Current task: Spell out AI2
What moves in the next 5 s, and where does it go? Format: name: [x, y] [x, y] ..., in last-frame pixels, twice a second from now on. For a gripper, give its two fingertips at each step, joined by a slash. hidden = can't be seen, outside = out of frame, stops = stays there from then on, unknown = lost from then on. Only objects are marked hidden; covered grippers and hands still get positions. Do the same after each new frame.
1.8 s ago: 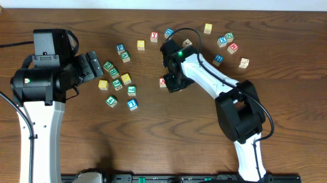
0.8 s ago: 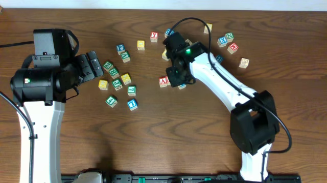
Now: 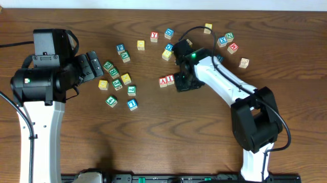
blue number 2 block: hidden [181, 84] [181, 84] [181, 84] hidden hidden hidden hidden hidden [178, 78] [178, 78]
robot's left gripper: [67, 74]/[96, 64] [67, 71]/[96, 61] [74, 72]/[94, 64] [107, 83]/[109, 83] [125, 87]/[126, 87] [134, 82]/[135, 82] [137, 82]/[138, 82] [136, 82]/[137, 82] [136, 81]/[137, 81] [142, 83]/[143, 82] [143, 83]/[144, 82]
robot's right gripper: [186, 87]/[186, 87] [190, 90]/[190, 90] [185, 84]/[185, 84] [186, 87]/[186, 87] [185, 89]/[185, 89] [183, 85]/[183, 85] [177, 84]/[177, 84] [177, 83]/[177, 83] [184, 74]/[184, 74] stops

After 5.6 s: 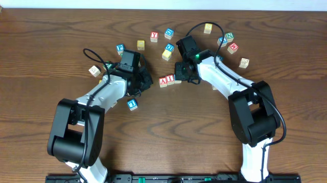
red letter I block: [170, 79] [170, 79] [170, 77] [168, 73] stops
robot's left gripper: [149, 84]/[150, 83] [158, 84]/[159, 84] [158, 82]/[159, 82] [158, 82]/[159, 82] [157, 82]/[158, 81] [155, 81]/[155, 80] [152, 81]/[153, 80] [120, 72]/[121, 71] [119, 78]/[120, 78] [118, 79]/[119, 78] [107, 80]/[107, 79]
robot's right gripper: [183, 75]/[183, 75] [182, 75]/[182, 75] [182, 76]/[182, 76] [180, 77]/[180, 77] [182, 75]/[182, 75] [181, 70]/[181, 70] [176, 63]/[178, 63] [172, 57]/[173, 57] [164, 62]/[164, 62] [162, 62]/[163, 62] [152, 67]/[153, 67]

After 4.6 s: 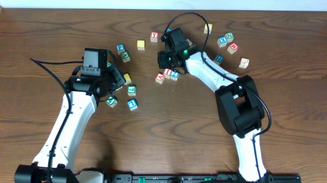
robot's left gripper: [117, 79]/[118, 78] [103, 81]/[103, 80] [91, 83]/[92, 83] [91, 85]/[92, 84] [91, 85]/[92, 84] [91, 85]/[92, 84] [91, 85]/[92, 84] [91, 85]/[92, 85] [96, 85]/[97, 85] [98, 84]/[99, 84] [109, 84]/[110, 83]
robot's right gripper: [161, 60]/[162, 60] [150, 71]/[151, 71] [153, 79]/[154, 79] [154, 78]/[155, 78] [159, 79]/[159, 79] [170, 78]/[170, 78] [167, 79]/[168, 79] [161, 82]/[161, 82] [152, 80]/[152, 80] [153, 72]/[154, 72] [165, 63]/[165, 63]

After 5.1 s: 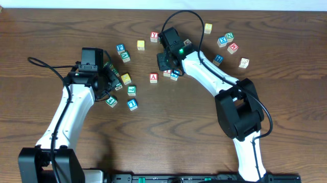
red letter I block: [167, 72] [167, 72] [166, 73] [164, 75] [162, 76] [161, 77] stops
robot's right gripper: [166, 62]/[166, 62] [167, 62]/[167, 62] [166, 68]/[166, 68] [164, 69]/[164, 69] [162, 70]/[162, 70] [160, 70]/[160, 70] [160, 71]/[160, 71] [157, 73]/[157, 73] [164, 68]/[165, 68] [178, 70]/[178, 70] [183, 72]/[183, 72]

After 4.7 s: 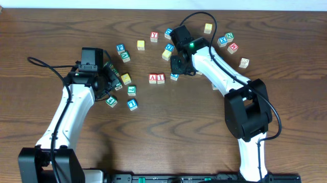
blue number 2 block: [175, 75] [172, 76] [169, 77] [166, 78] stops
robot's left gripper: [110, 83]/[110, 83] [110, 83]/[110, 83] [110, 83]/[110, 83] [110, 83]/[110, 83] [109, 83]/[110, 82] [114, 74]/[115, 74] [136, 82]/[136, 82] [139, 80]/[140, 79] [140, 75]/[141, 74] [141, 73]/[141, 73] [143, 77]/[143, 77]
robot's right gripper: [181, 69]/[181, 69] [182, 74]/[182, 74] [176, 73]/[176, 73] [171, 76]/[171, 76] [176, 66]/[176, 66] [168, 60]/[168, 60] [183, 60]/[183, 60] [182, 61]/[182, 61] stops

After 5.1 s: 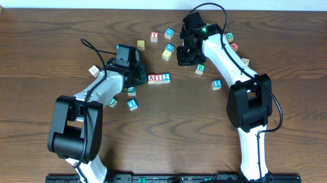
red letter A block: [152, 79] [153, 79] [154, 79] [157, 79] [159, 79] stops
red letter I block: [159, 79] [160, 79] [161, 79] [164, 79] [167, 79] stops
blue number 2 block: [166, 78] [168, 78] [169, 78] [171, 78] [174, 78] stops
robot's left gripper: [143, 77]/[144, 77] [149, 77]/[150, 76] [151, 77]/[151, 77] [152, 77]/[152, 77] [153, 77]/[154, 77] [159, 77]/[159, 77] [153, 74]/[154, 74] [146, 77]/[147, 77] [143, 80]/[144, 79] [149, 78]/[150, 78] [149, 79]/[150, 78]
robot's right gripper: [183, 63]/[183, 63] [183, 63]/[183, 63] [183, 63]/[183, 63] [183, 63]/[183, 63] [183, 63]/[183, 63] [183, 63]/[183, 63] [182, 61]/[182, 61] [181, 60]/[181, 60] [179, 70]/[179, 70] stops

